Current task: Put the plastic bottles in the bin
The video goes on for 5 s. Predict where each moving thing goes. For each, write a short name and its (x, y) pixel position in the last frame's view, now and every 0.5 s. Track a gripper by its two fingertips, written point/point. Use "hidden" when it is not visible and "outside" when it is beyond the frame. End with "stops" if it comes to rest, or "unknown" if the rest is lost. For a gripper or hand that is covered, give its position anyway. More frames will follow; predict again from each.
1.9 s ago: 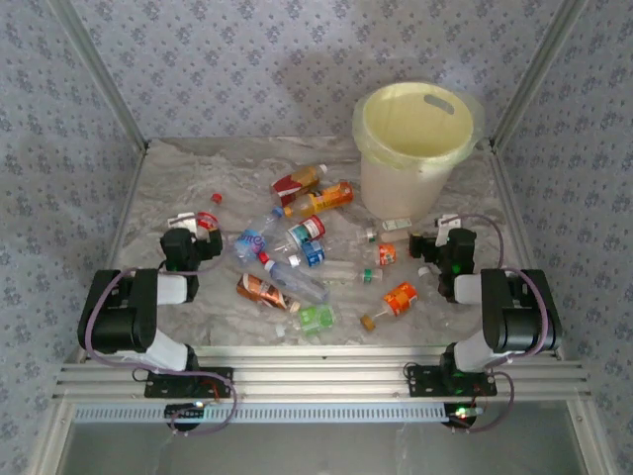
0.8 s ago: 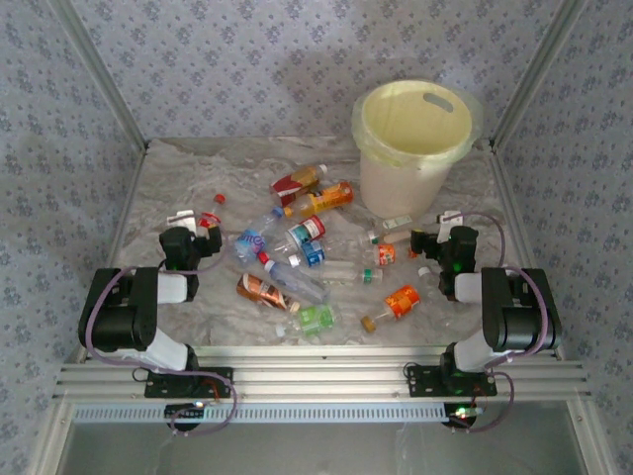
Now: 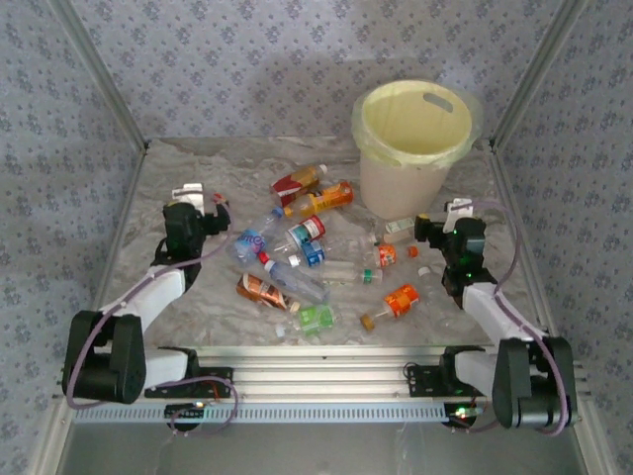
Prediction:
clear bottle with orange cap: (379, 254) (379, 254) (379, 254) (379, 254) (379, 254) (383, 254) (388, 254) (405, 233) (429, 197) (454, 161) (420, 91)
robot's left gripper: (183, 204)/(220, 201) (250, 203)/(282, 213) (281, 223)/(305, 241) (305, 242)/(324, 267) (312, 250)/(331, 276) (314, 252)/(333, 278) (316, 252)/(335, 278) (315, 250)/(335, 277) (314, 244)/(335, 270) (311, 243)/(333, 268) (308, 239)/(331, 265)
robot's right gripper: (424, 216)/(460, 218) (421, 225)/(455, 239) (415, 239)/(433, 260) (397, 242)/(410, 262) (387, 242)/(397, 263) (386, 244)/(394, 265) (386, 245)/(393, 265) (398, 242)/(405, 259) (435, 222)/(449, 238) (446, 165)/(468, 174) (408, 98)/(431, 101)

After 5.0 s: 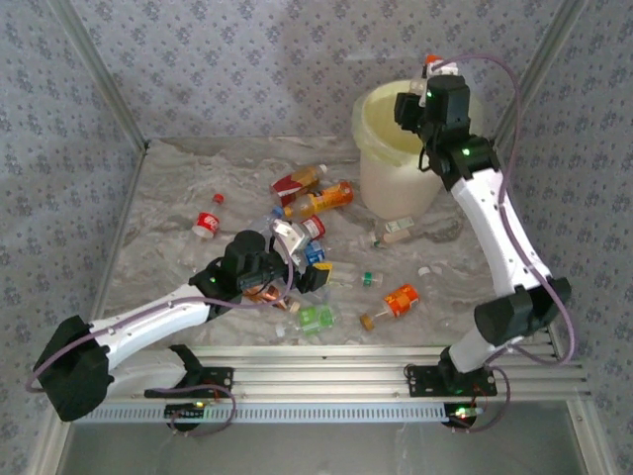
clear bottle with orange cap: (420, 91) (418, 107) (411, 124) (409, 132) hidden hidden hidden hidden hidden hidden hidden
robot's right gripper: (407, 98)/(431, 100) (406, 109)/(426, 113) (401, 130)/(421, 134) (401, 144)/(421, 147) (397, 148)/(421, 151) (395, 143)/(423, 147) (404, 114)/(434, 120) (409, 105)/(440, 113) (402, 166)/(435, 174) (397, 227)/(426, 239) (396, 268)/(424, 285)

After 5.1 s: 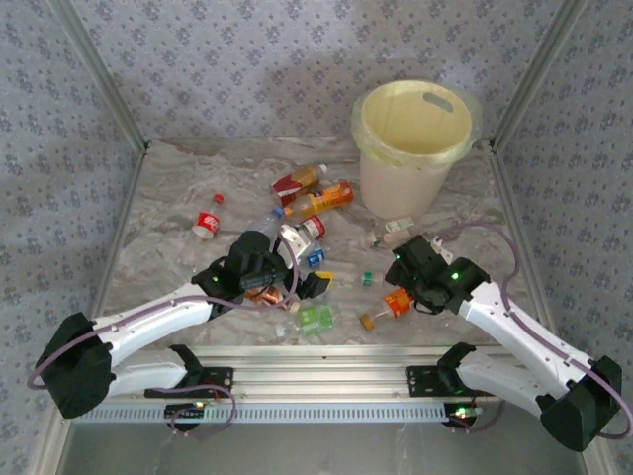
orange-label bottle with gold cap: (396, 304) (396, 304) (396, 304) (395, 304) (395, 303) (395, 303) (396, 292) (399, 261) (401, 210) (403, 153) (407, 107)
robot's right gripper: (397, 275)/(424, 292) (392, 291)/(415, 311) (388, 290)/(408, 311) (392, 288)/(410, 309) (392, 285)/(409, 305) (392, 284)/(407, 300) (394, 281)/(409, 295) (399, 243)/(417, 254) (395, 194)/(419, 197) (387, 141)/(414, 140) (399, 82)/(426, 84)

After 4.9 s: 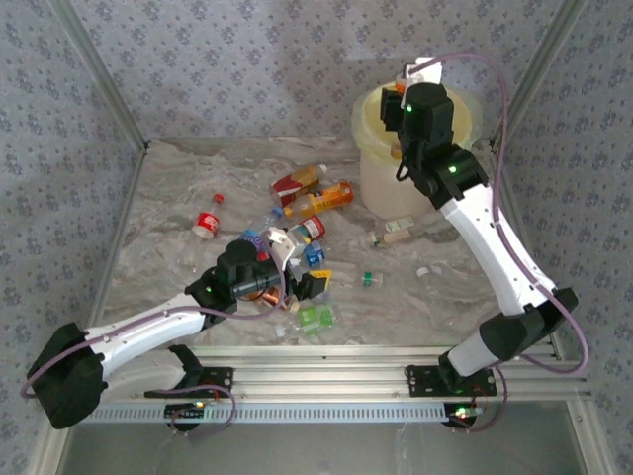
orange-label bottle with gold cap: (404, 107) (420, 107) (422, 115) (415, 128) (410, 139) (408, 143) hidden hidden hidden hidden hidden
robot's left gripper: (310, 243)/(330, 271) (306, 239)/(328, 267) (307, 241)/(329, 268) (308, 243)/(330, 270) (308, 244)/(330, 271) (308, 244)/(330, 271) (308, 245)/(330, 271) (307, 245)/(329, 271) (295, 248)/(320, 269) (234, 240)/(271, 245) (228, 236)/(262, 237)
robot's right gripper: (396, 89)/(423, 91) (417, 77)/(442, 80) (414, 103)/(436, 105) (401, 123)/(421, 126) (396, 136)/(415, 139) (392, 140)/(415, 145) (390, 137)/(417, 144) (398, 114)/(425, 122) (397, 128)/(428, 135) (357, 195)/(385, 190) (337, 244)/(360, 236)

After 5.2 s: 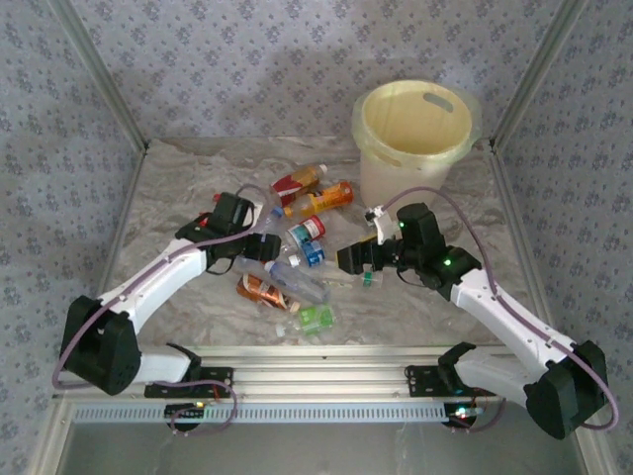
brown coffee bottle: (265, 293) (265, 293) (265, 293) (265, 293) (264, 294) (274, 273) (283, 252) (293, 231) (297, 231) (312, 225) (351, 196)
robot's left gripper: (245, 240)/(274, 246) (236, 272)/(272, 268) (233, 300)/(261, 277) (245, 295)/(262, 273) (249, 295)/(261, 278) (237, 275)/(247, 260) (264, 229)/(273, 219) (283, 221)/(291, 212) (289, 225)/(298, 214) (288, 215)/(304, 198) (286, 198)/(306, 199)
robot's right gripper: (335, 255)/(357, 246) (340, 262)/(362, 254) (341, 264)/(364, 256) (343, 270)/(366, 261) (346, 272)/(369, 264) (335, 278)/(356, 271) (305, 276)/(320, 270) (299, 261)/(315, 256) (302, 256)/(311, 253) (312, 249)/(320, 247) (355, 225)/(364, 223)

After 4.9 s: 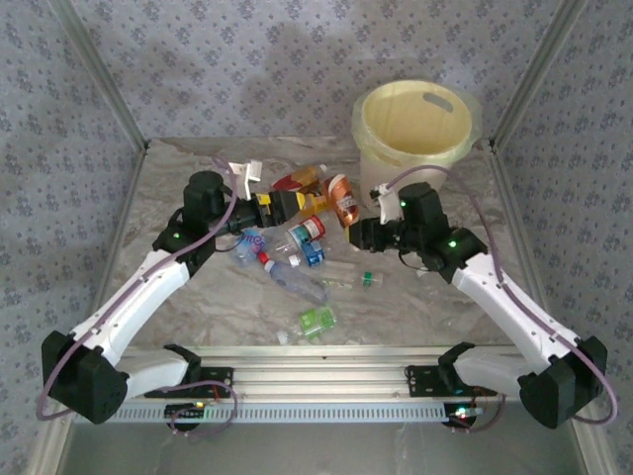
brown coffee bottle: (343, 205) (382, 155) (409, 114) (416, 103) (409, 119) (396, 153) hidden hidden hidden hidden hidden
robot's left gripper: (283, 201)/(303, 198) (290, 201)/(312, 211) (277, 206)/(300, 228) (272, 212)/(295, 238) (265, 207)/(290, 234) (268, 210)/(294, 238) (271, 226)/(296, 252) (278, 260)/(303, 285) (289, 287)/(314, 313) (295, 305)/(316, 333) (299, 314)/(315, 339)
robot's right gripper: (348, 232)/(356, 230) (380, 184)/(391, 183) (409, 133)/(421, 134) (411, 128)/(423, 128) (407, 142)/(418, 143) (402, 136)/(425, 139) (415, 132)/(441, 134) (392, 203)/(417, 203) (372, 279)/(400, 275) stops

